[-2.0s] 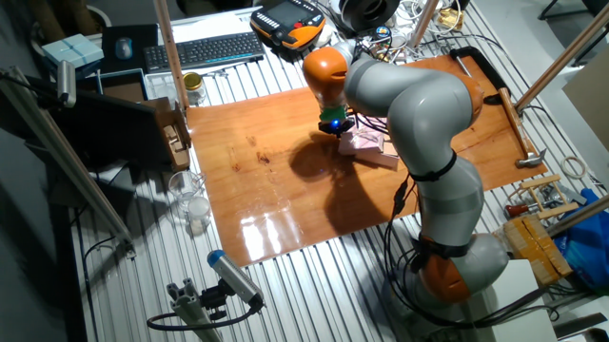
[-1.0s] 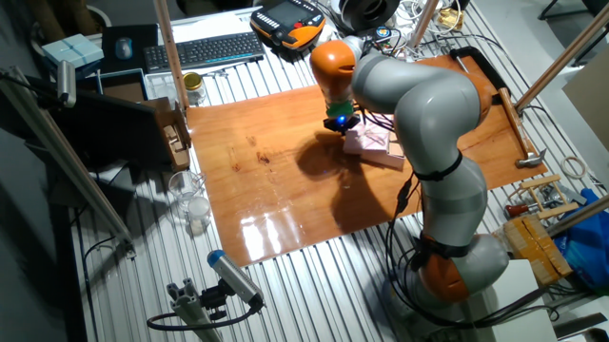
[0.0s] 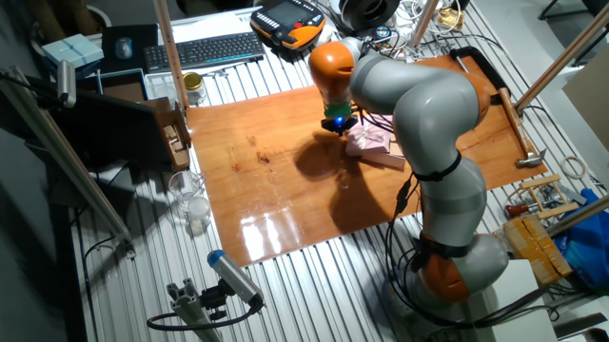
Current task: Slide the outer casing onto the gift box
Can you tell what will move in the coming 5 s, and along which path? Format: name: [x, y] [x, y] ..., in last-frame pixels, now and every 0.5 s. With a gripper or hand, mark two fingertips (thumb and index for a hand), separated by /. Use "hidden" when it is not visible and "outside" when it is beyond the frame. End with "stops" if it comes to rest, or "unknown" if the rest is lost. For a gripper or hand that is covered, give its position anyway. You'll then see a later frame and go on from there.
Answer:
gripper: [339, 133]/[339, 133] [339, 137]/[339, 137] [342, 138]/[342, 138] [343, 139]/[343, 139] [346, 137]/[346, 137] [348, 135]/[348, 135] [349, 133]/[349, 133] stops

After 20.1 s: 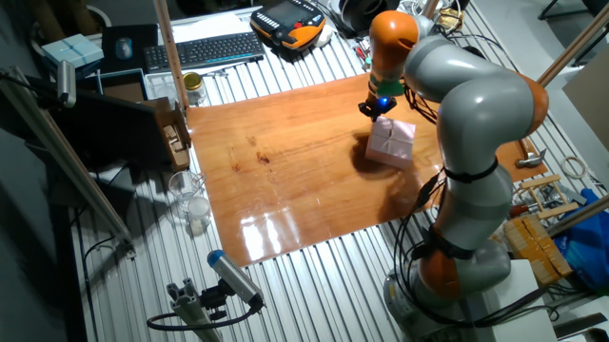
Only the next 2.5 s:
human hand: outside [214, 7]/[222, 9] [220, 30]/[229, 32] [222, 41]/[232, 44] stops

